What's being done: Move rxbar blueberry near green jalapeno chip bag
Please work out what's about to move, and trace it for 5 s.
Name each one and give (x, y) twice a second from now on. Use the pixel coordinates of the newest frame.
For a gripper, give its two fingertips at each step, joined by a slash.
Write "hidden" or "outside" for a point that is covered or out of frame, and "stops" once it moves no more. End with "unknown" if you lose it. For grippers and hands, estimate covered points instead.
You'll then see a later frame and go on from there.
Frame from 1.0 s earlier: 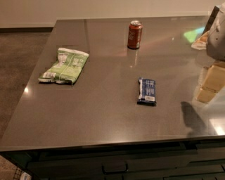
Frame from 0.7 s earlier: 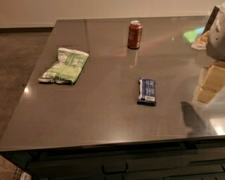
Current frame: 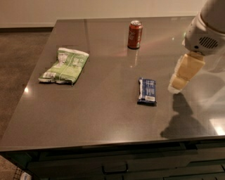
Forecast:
blue rxbar blueberry bar: (147, 91) (147, 91) (147, 91) (147, 91) (147, 91) (147, 91) (147, 91) (145, 91) (143, 90) (138, 82) (128, 73)
robot gripper with tan fingers: (172, 91)/(185, 44) (158, 90)/(182, 52) (145, 89)/(180, 59) (135, 89)/(177, 67) (132, 92)/(172, 75) (130, 96)/(168, 83) (137, 97)/(159, 90) (141, 95)/(155, 91) (139, 94)/(152, 89) (134, 86)/(147, 81) (125, 77)/(137, 72)

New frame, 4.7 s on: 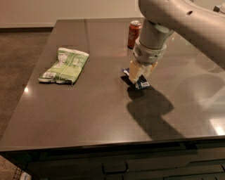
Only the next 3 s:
blue rxbar blueberry bar: (136, 78) (124, 71) (112, 68) (101, 67) (96, 67) (93, 69) (90, 71)
robot gripper with tan fingers: (133, 82)/(146, 77) (121, 75)/(133, 69) (110, 71)/(121, 66) (99, 70)/(110, 64) (93, 71)/(105, 62) (88, 73)/(104, 60) (83, 74)/(103, 58)

